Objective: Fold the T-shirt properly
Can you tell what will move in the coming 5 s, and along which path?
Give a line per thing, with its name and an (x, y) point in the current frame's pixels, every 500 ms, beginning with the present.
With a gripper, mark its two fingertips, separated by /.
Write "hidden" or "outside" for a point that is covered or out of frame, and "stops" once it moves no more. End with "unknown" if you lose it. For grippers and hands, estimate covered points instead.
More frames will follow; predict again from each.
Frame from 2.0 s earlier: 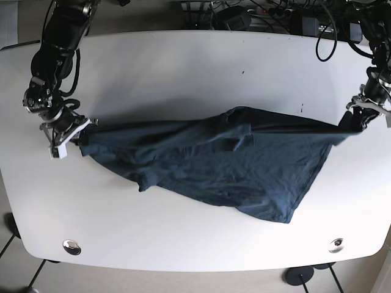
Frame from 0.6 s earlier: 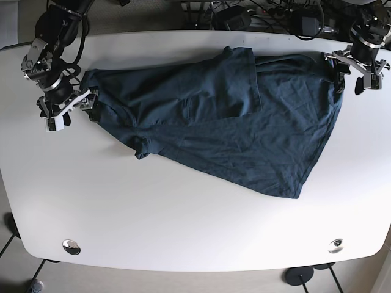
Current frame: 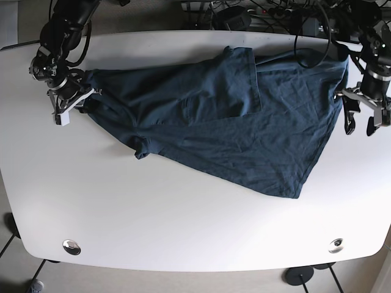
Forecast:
dark blue T-shirt: (232, 114) (232, 114) (233, 114) (234, 106) (227, 149) (221, 191) (218, 191) (221, 126) (227, 120) (231, 117) (231, 117)
robot's left gripper: (368, 137)/(350, 136) (327, 191)/(307, 190) (295, 183)/(278, 183) (309, 170)/(308, 170) (343, 233)/(342, 233) outside (352, 151)/(352, 151) (350, 97)/(349, 97) (381, 93)/(359, 90) (371, 87)/(350, 81) (379, 84)/(359, 83)
robot's right gripper: (90, 111)/(88, 111) (90, 112)/(88, 112) (93, 115)/(92, 115) (93, 129)/(91, 129) (92, 219)/(90, 220) outside (86, 139)/(84, 139) (98, 86)/(97, 87) (110, 73)/(79, 82) (133, 56)/(104, 68) (122, 48)/(106, 54)

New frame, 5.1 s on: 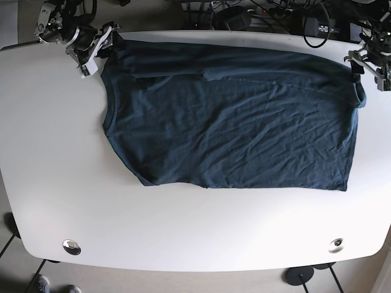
dark blue T-shirt: (231, 117) (233, 117) (251, 112) (274, 102) (274, 102) (274, 102) (265, 99) (248, 94) (243, 94) (243, 94) (228, 109)
robot's left gripper: (378, 86)/(359, 85) (364, 78)/(353, 78) (390, 78)/(388, 78) outside/(385, 79) outside/(385, 79) outside/(385, 79) outside/(385, 79) (390, 84)/(378, 82) (378, 88)/(367, 88) (362, 98)/(357, 98) (333, 140)/(328, 139)
robot's right gripper: (122, 49)/(108, 53) (117, 53)/(115, 54) (97, 62)/(96, 63) (136, 51)/(112, 62) (182, 40)/(163, 54) (196, 38)/(180, 51) (159, 54)/(158, 55) (121, 74)/(120, 74) (137, 74)/(118, 88) (162, 93)/(156, 97) (127, 113)/(123, 114)

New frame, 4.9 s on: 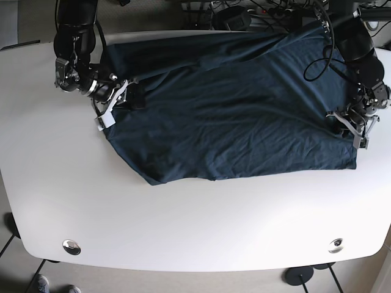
dark blue T-shirt: (231, 105) (214, 128) (218, 128) (218, 128) (218, 128) (218, 128) (218, 128) (216, 131) (215, 136) stops
robot's left gripper: (341, 129)/(336, 128) (314, 165)/(309, 164) (341, 156)/(331, 153) (371, 108)/(354, 107) (359, 55)/(343, 56) (343, 53)/(327, 52) (333, 46)/(332, 46) (352, 82)/(350, 82) (357, 106)/(356, 107) (368, 124)/(351, 127) (369, 120)/(349, 116)
robot's right gripper: (139, 106)/(134, 107) (119, 124)/(114, 125) (119, 122)/(114, 124) (120, 120)/(115, 121) (120, 120)/(115, 121) (120, 120)/(115, 122) (119, 120)/(115, 122) (120, 120)/(115, 122) (123, 120)/(119, 122) stops

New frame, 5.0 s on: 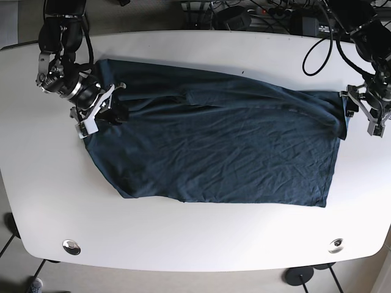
dark blue T-shirt: (215, 137) (215, 137) (215, 137) (217, 135) (218, 114) (211, 101) (209, 98) stops
robot's left gripper: (369, 120)/(349, 116) (362, 113)/(344, 110) (359, 110)/(342, 108) (348, 105)/(345, 105) (364, 83)/(362, 83) (370, 67)/(354, 65) outside/(372, 68) (380, 108)/(358, 104) (344, 149)/(321, 142) (345, 143)/(323, 137) (348, 161)/(325, 162)
robot's right gripper: (125, 122)/(119, 124) (116, 70)/(95, 74) (109, 74)/(107, 75) (106, 73)/(105, 73) (88, 66)/(87, 66) (80, 49)/(78, 49) (82, 53)/(66, 56) (78, 91)/(63, 93) (105, 164)/(90, 167) (124, 157)/(111, 160) (119, 159)/(118, 159)

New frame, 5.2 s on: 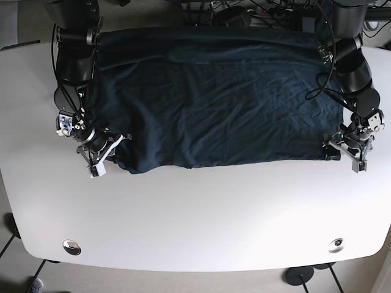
dark blue T-shirt: (210, 97) (209, 97) (207, 102) (205, 92) (205, 78) (206, 75) stops
robot's left gripper: (350, 158)/(329, 160) (328, 158)/(327, 158) (335, 175)/(334, 175) (342, 145)/(341, 145) (350, 104)/(349, 103) (366, 107)/(346, 103) (332, 107)/(313, 100) (334, 98)/(315, 92) stops
robot's right gripper: (122, 159)/(121, 159) (119, 160)/(118, 160) (98, 172)/(97, 172) (81, 125)/(80, 125) (84, 84)/(83, 84) (104, 87)/(77, 92) (136, 109)/(122, 114) (119, 103)/(118, 103) (132, 112)/(113, 117) (111, 109)/(110, 109) (103, 73)/(103, 74)

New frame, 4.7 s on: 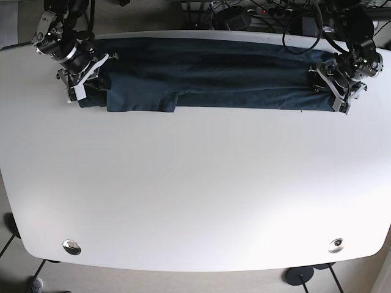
dark blue T-shirt: (206, 74) (206, 73) (207, 78) (210, 99) (203, 107) (200, 110) (195, 113) (175, 112) (169, 112) stops
robot's left gripper: (334, 98)/(316, 92) (334, 98)/(316, 92) (333, 97)/(313, 89) (327, 114)/(314, 111) (356, 132)/(332, 130) (332, 119)/(313, 119) (320, 123)/(318, 123) (237, 128)/(235, 127) (212, 129)/(200, 122) (198, 141)/(186, 131) (188, 143)/(167, 129)
robot's right gripper: (107, 89)/(106, 89) (92, 66)/(91, 66) (129, 75)/(116, 80) (115, 106)/(111, 107) (110, 110)/(106, 111) (111, 110)/(106, 111) (110, 110)/(106, 111) (110, 110)/(105, 111) (111, 110)/(106, 111) (114, 110)/(109, 111) (114, 110)/(110, 111)

